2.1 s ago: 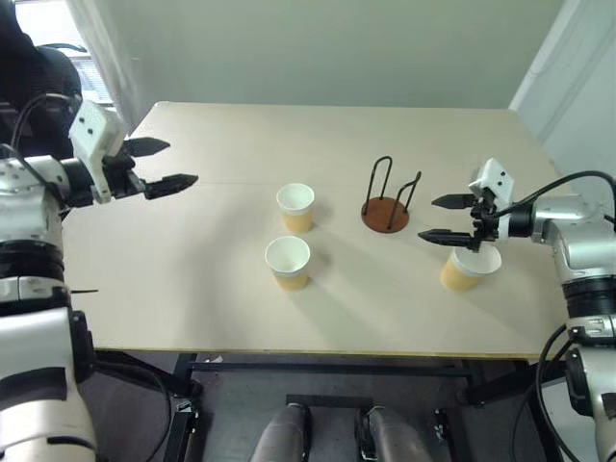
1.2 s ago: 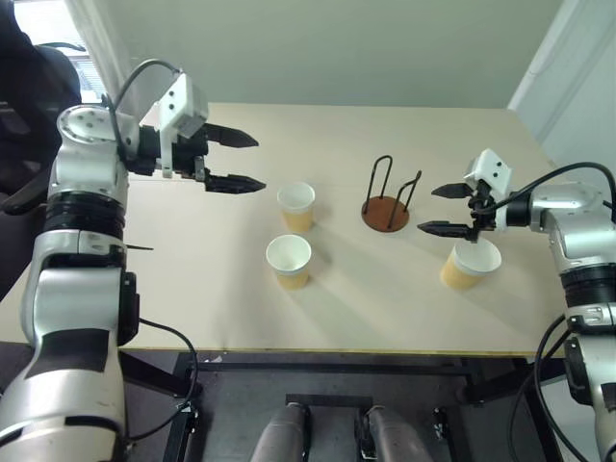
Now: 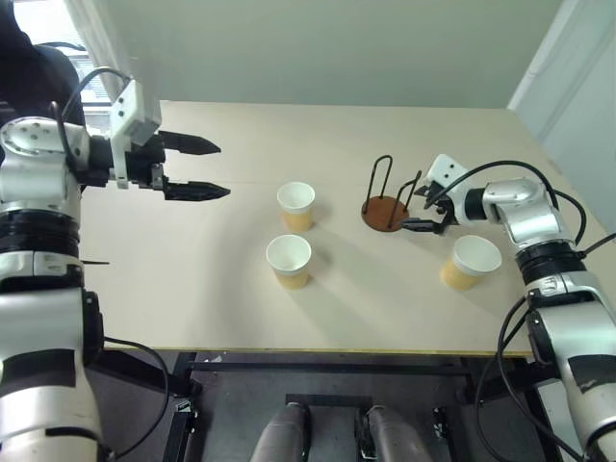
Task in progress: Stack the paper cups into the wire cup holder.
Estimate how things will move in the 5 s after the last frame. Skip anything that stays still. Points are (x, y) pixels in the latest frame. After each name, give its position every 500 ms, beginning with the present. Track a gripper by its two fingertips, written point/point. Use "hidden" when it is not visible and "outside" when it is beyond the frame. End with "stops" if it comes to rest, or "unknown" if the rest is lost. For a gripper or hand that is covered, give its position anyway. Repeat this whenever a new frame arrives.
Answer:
wire cup holder with wooden base: (389, 198) (387, 197) (385, 193) (385, 201) (367, 219) (369, 229) stops
left gripper: (222, 150)/(231, 192) (220, 150)/(229, 191) (217, 150)/(227, 191) (214, 151)/(224, 191) (216, 158)/(224, 197) (213, 162)/(222, 201) (215, 162)/(223, 201) (217, 162)/(225, 202) (227, 167)/(234, 206) (245, 169)/(249, 210) (262, 171)/(264, 213)
right gripper: (413, 193)/(398, 223) (398, 188)/(381, 216) (385, 197)/(379, 202) (386, 205)/(381, 210) (370, 222)/(367, 227) (374, 230)/(372, 237) (378, 226)/(380, 242) (386, 219)/(389, 246) (395, 215)/(402, 251) (427, 228)/(437, 267) (459, 242)/(472, 283)

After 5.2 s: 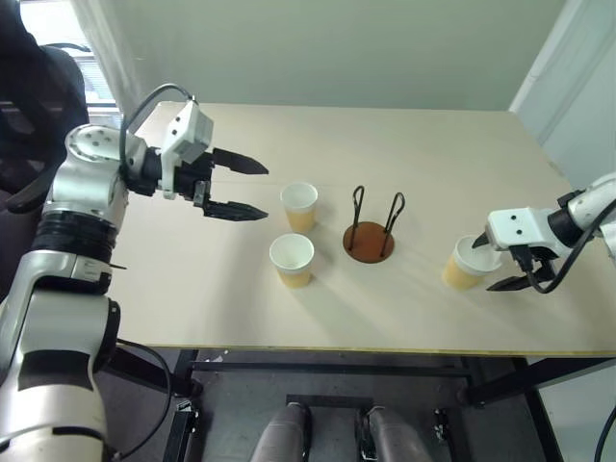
yellow and white paper cup: (472, 263) (469, 256) (452, 221) (427, 182) (405, 174) (393, 176) (384, 191) (372, 217) (370, 224) stops
left gripper: (269, 172)/(269, 215) (260, 171)/(259, 215) (255, 175)/(254, 218) (255, 179)/(254, 221) (257, 179)/(256, 221) (256, 179)/(255, 221) (254, 180)/(252, 222) (252, 182)/(251, 223) (248, 186)/(249, 224) (259, 181)/(249, 221) (269, 182)/(254, 220)
right gripper: (472, 247)/(486, 290) (476, 257)/(482, 276) (463, 228)/(462, 237) (443, 190)/(440, 200) (421, 181)/(417, 193) (408, 183)/(405, 195) (401, 191)/(403, 204) (379, 187)/(388, 209) (389, 159)/(389, 181) (406, 160)/(402, 181) (412, 160)/(408, 182)

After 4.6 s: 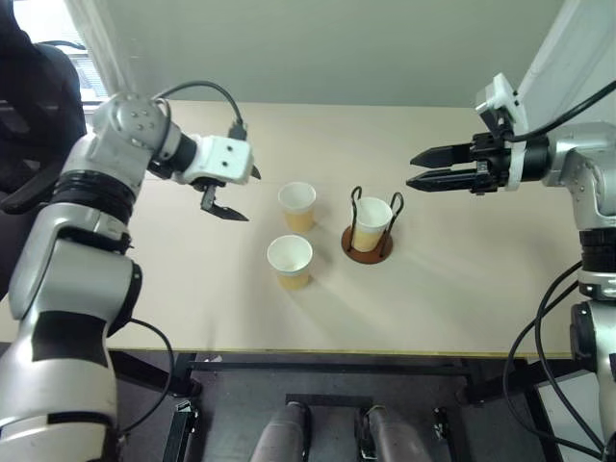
yellow and white paper cup: (297, 206) (300, 207) (301, 207) (303, 206) (299, 205) (281, 196) (292, 170) (345, 153) (372, 155) (373, 169) (375, 178)
left gripper: (262, 179)/(249, 220) (271, 182)/(255, 220) (281, 190)/(262, 226) (289, 197)/(270, 227) (287, 205)/(278, 218) (271, 202)/(267, 206) (282, 177)/(277, 182) (334, 163)/(329, 167) (360, 164)/(354, 168) (362, 176)/(356, 180) (363, 184)/(357, 189)
right gripper: (409, 162)/(405, 183) (412, 160)/(409, 181) (413, 158)/(410, 180) (414, 157)/(411, 179) (416, 158)/(412, 181) (425, 173)/(423, 198) (432, 181)/(432, 205) (444, 187)/(444, 210) (449, 193)/(449, 215) stops

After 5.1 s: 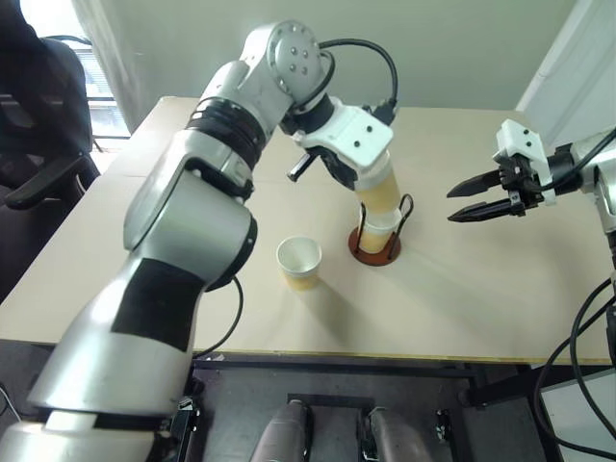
yellow and white paper cup: (375, 180) (373, 185) (381, 211) (377, 218) (374, 218) (377, 217) stops
yellow and white paper cup: (299, 263) (299, 263) (299, 263) (299, 263) (297, 263) (300, 261) (300, 261) (300, 261) (299, 261) (291, 262) (293, 208)
left gripper: (363, 186)/(357, 191) (360, 185)/(354, 190) (376, 172)/(338, 204) (375, 166)/(339, 199) (311, 172)/(275, 208) (300, 214)/(259, 241) (296, 232)/(252, 255) (292, 243)/(249, 265) (292, 251)/(257, 271) (277, 261)/(270, 264) (280, 207)/(273, 211)
right gripper: (446, 196)/(447, 218) (448, 199)/(449, 221) (451, 197)/(451, 220) (452, 201)/(453, 223) (455, 208)/(457, 231) (452, 210)/(455, 233) stops

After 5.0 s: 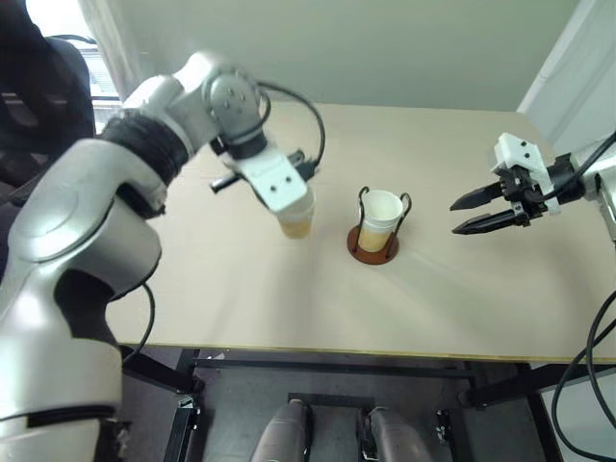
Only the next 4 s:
yellow and white paper cup: (293, 208) (322, 144) (378, 137) (391, 150) (390, 166) (384, 180) (383, 193) (383, 208) (377, 210)
left gripper: (280, 207)/(273, 211) (314, 149)/(308, 153) (368, 144)/(361, 149) (379, 157)/(373, 162) (379, 173)/(373, 177) (373, 183)/(367, 187) (377, 188)/(359, 200) (292, 161)/(290, 186) (178, 134)/(207, 162)
right gripper: (449, 209)/(451, 231) (468, 198)/(468, 219) (473, 201)/(473, 222) (466, 174)/(465, 196) (479, 161)/(478, 183) (487, 160)/(486, 183) (487, 162)/(486, 185) (483, 160)/(479, 182) (477, 153)/(469, 176)

